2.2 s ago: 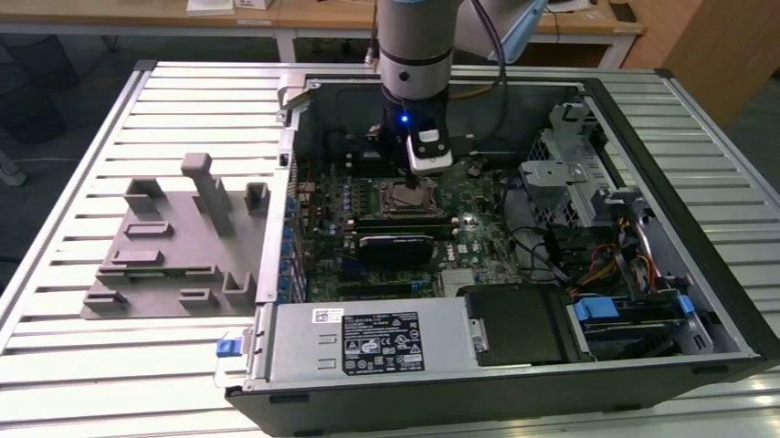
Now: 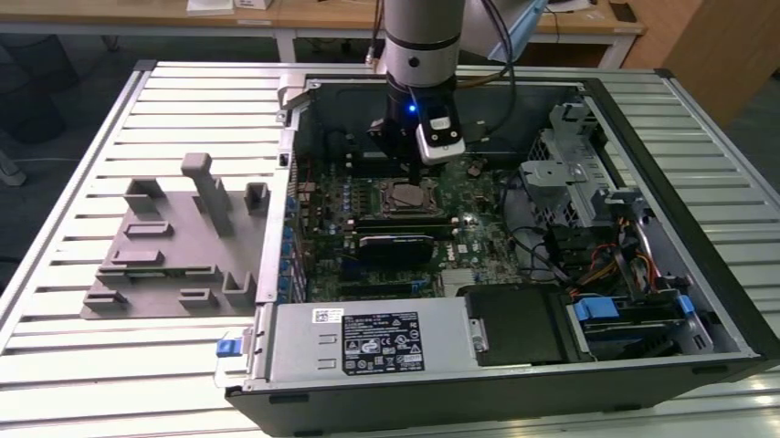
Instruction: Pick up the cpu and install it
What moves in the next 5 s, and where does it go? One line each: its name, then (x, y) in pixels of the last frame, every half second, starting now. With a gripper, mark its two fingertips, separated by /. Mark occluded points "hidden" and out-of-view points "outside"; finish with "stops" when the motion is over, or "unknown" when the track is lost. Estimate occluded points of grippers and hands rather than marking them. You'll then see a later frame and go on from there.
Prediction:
gripper: (414, 186)/(414, 186) (415, 185)/(414, 185) (415, 185)/(414, 185) (415, 184)/(414, 184) (415, 184)/(414, 183) (415, 188)/(415, 188) (416, 194)/(416, 194) (417, 199)/(417, 199) (416, 202)/(416, 202) (413, 205)/(413, 205) (407, 208)/(407, 208)

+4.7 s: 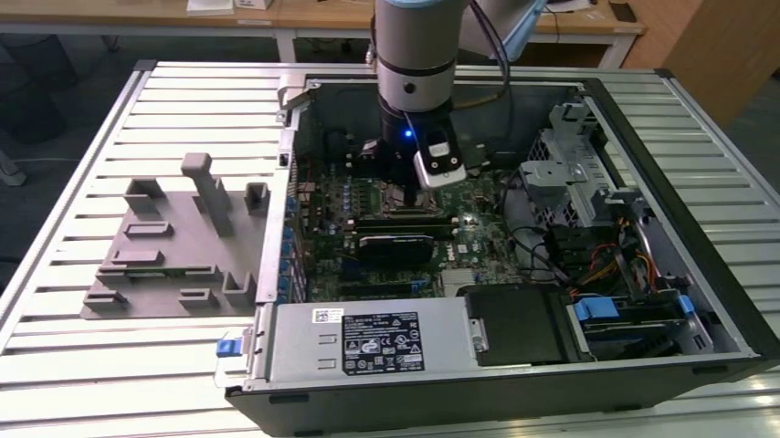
gripper: (410, 206)/(410, 206) (406, 209)/(406, 209) (404, 212)/(404, 212) (403, 213)/(403, 213) (400, 215)/(400, 215) (398, 216)/(397, 215) (398, 216)/(397, 216) (396, 215)/(395, 215) stops

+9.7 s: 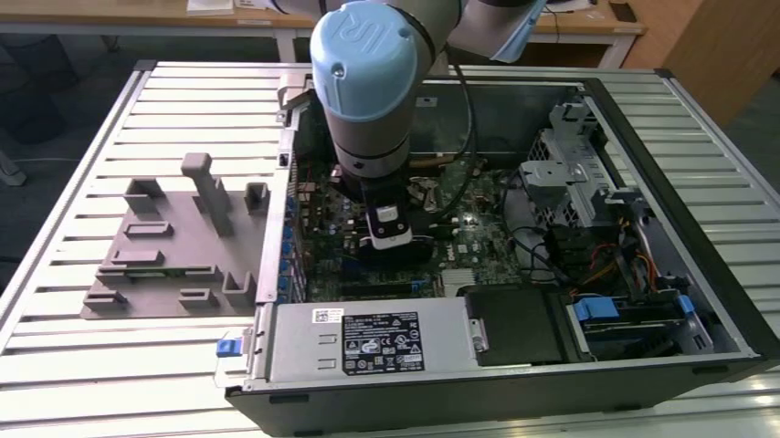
gripper: (380, 218)/(379, 217) (379, 217)/(379, 217) (379, 216)/(379, 216) (380, 214)/(379, 214) (380, 204)/(380, 204) (383, 206)/(382, 206) (387, 211)/(386, 211) (390, 207)/(390, 207) (394, 206)/(393, 206) (397, 207)/(396, 207) (400, 201)/(399, 201)

